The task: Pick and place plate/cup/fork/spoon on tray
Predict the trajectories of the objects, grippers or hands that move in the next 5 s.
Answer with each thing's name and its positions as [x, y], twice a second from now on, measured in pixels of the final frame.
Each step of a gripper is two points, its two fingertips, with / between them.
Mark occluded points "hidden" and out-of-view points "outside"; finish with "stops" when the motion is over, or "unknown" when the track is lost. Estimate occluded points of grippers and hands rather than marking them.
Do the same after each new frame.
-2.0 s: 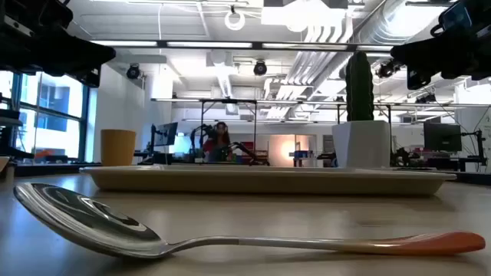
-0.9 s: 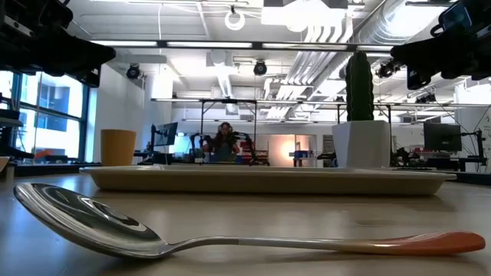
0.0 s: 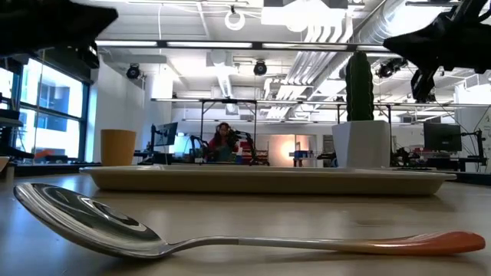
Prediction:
orange plate: [2, 163] [2, 163] [2, 163] [2, 163] [2, 163] [2, 163] [2, 163] [2, 163] [3, 164] [8, 172] [147, 104]
robot's left gripper: [116, 11]/[116, 11] outside outside outside [109, 6]/outside [124, 63]/[119, 40] [95, 90]/[85, 68] [39, 135]/[16, 119] outside outside [55, 90]/[55, 90]
robot's right gripper: [384, 44]/[384, 44] [379, 61]/[379, 61] [371, 58]/[371, 58] [371, 30]/[368, 43] [365, 71]/[366, 95] [328, 11]/[329, 36] [293, 2]/[298, 25] [289, 46]/[297, 66] [305, 51]/[312, 67] [322, 55]/[331, 65] [370, 41]/[381, 49]

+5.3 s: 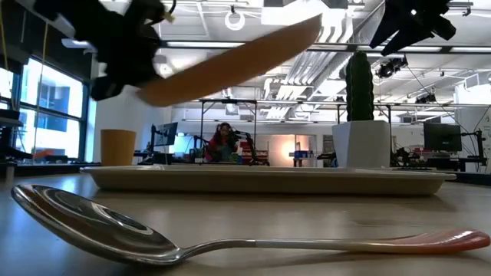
orange plate: [230, 63] [263, 126] [275, 158] [277, 166] stops
robot's left gripper: [167, 96]/[167, 95] [197, 145]/[197, 145] [214, 168]/[215, 168] [213, 167]/[219, 164] [204, 126]/[209, 124] [180, 105]/[182, 104] [187, 83]/[192, 79] [186, 86]/[195, 80] [165, 80]/[174, 76] [184, 38]/[190, 30] [189, 31]/[193, 21]
robot's right gripper: [373, 48]/[383, 56] [401, 81]/[411, 83] [426, 101]/[436, 101] [438, 140]/[448, 142] [386, 106]/[393, 115] [355, 81]/[361, 93] [409, 116]/[413, 120] [483, 143]/[485, 144] [344, 27]/[346, 29] [314, 10]/[317, 14] outside

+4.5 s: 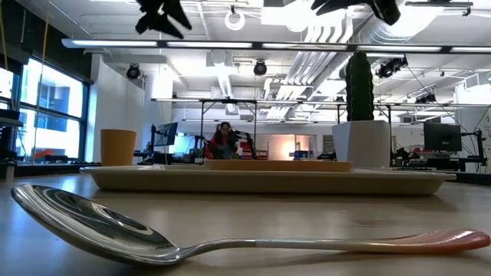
yellow-orange cup: [118, 148] [118, 148] [118, 148] [118, 148] [118, 148] [118, 148] [118, 148] [119, 148] [143, 126] [172, 119] [184, 136]
robot's left gripper: [184, 38]/[190, 30] [189, 31]/[193, 21] [177, 20]/[183, 12] [170, 57]/[178, 50] [110, 93]/[124, 91] [102, 115]/[116, 116] [96, 124]/[109, 126] [98, 140]/[108, 141] [123, 130]/[124, 130] [167, 103]/[168, 103] [172, 134]/[172, 134]
robot's right gripper: [314, 10]/[317, 14] outside outside outside [331, 53]/[334, 63] [333, 61]/[337, 73] [338, 71]/[343, 83] [339, 71]/[344, 83] [339, 72]/[344, 84] [339, 74]/[346, 86] [354, 85]/[363, 97]

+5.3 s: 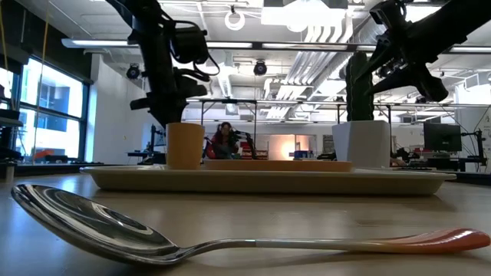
robot's left gripper: [176, 138]/[176, 138] [176, 138]/[179, 138] [180, 106]/[187, 104] [190, 40]/[194, 35] [184, 12]/[187, 2] outside outside [189, 1]/outside [211, 41]/[219, 26] outside outside
robot's right gripper: [357, 80]/[365, 93] [358, 83]/[367, 95] [374, 102]/[384, 113] [376, 99]/[385, 105] outside outside outside outside outside outside [337, 18]/[337, 18]

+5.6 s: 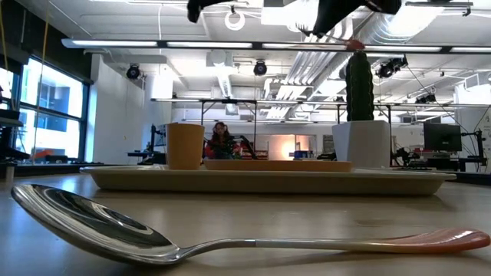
metal fork with orange handle: [331, 38] [321, 43] [333, 69] [359, 110] [373, 151] hidden hidden hidden hidden hidden hidden
robot's left gripper: outside [261, 5]/outside [280, 11]/[283, 1] [274, 4]/outside [261, 9]/outside [257, 10]/[261, 1] [228, 26]/[230, 15] outside outside [304, 152]/[321, 135] [237, 232]/[234, 244]
robot's right gripper: [318, 36]/[318, 36] [309, 45]/[309, 45] [306, 43]/[306, 43] [356, 88]/[356, 88] [361, 153]/[361, 153] [362, 174]/[369, 176] [337, 120]/[351, 128] [343, 42]/[352, 58] [427, 29]/[428, 53] outside/[488, 68] outside

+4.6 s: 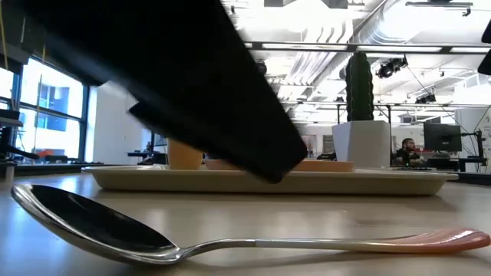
metal spoon with orange handle: [241, 235] [250, 233] [262, 205] [258, 121] [245, 2] hidden [319, 10] [348, 63] [368, 126] [375, 163] [371, 169]
robot's left gripper: [288, 173]/[299, 162] [228, 249]/[224, 266] [207, 274]/outside [257, 112]/[257, 112] outside outside [302, 11]/[301, 11] [290, 34]/[296, 27] [225, 57]/[232, 52] [189, 70]/[191, 75] [181, 67]/[183, 72]
robot's right gripper: outside/[489, 68] outside [465, 37]/[464, 63] [446, 11]/[441, 43] outside outside [331, 10]/[331, 11] [324, 96]/[324, 96] [363, 130]/[363, 130] [369, 165]/[369, 165] [357, 176]/[357, 176]

